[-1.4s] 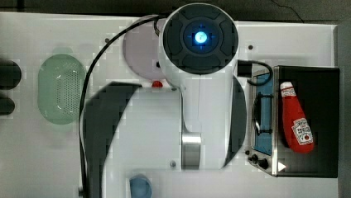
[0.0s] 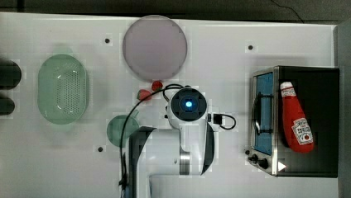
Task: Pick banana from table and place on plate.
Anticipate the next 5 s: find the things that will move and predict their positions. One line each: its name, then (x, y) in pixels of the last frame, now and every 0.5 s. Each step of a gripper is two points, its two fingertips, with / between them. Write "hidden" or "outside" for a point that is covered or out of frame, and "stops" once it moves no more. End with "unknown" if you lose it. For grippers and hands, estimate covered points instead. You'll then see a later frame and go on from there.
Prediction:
gripper: (193, 135)/(176, 116) (195, 132)/(179, 115) (196, 127)/(181, 111) (190, 130)/(178, 118) (185, 122)/(179, 116) (190, 127)/(183, 121) (192, 111)/(183, 101) (170, 62)/(159, 53) (155, 57)/(148, 51) (159, 56)/(151, 49) (163, 52)/(146, 37)

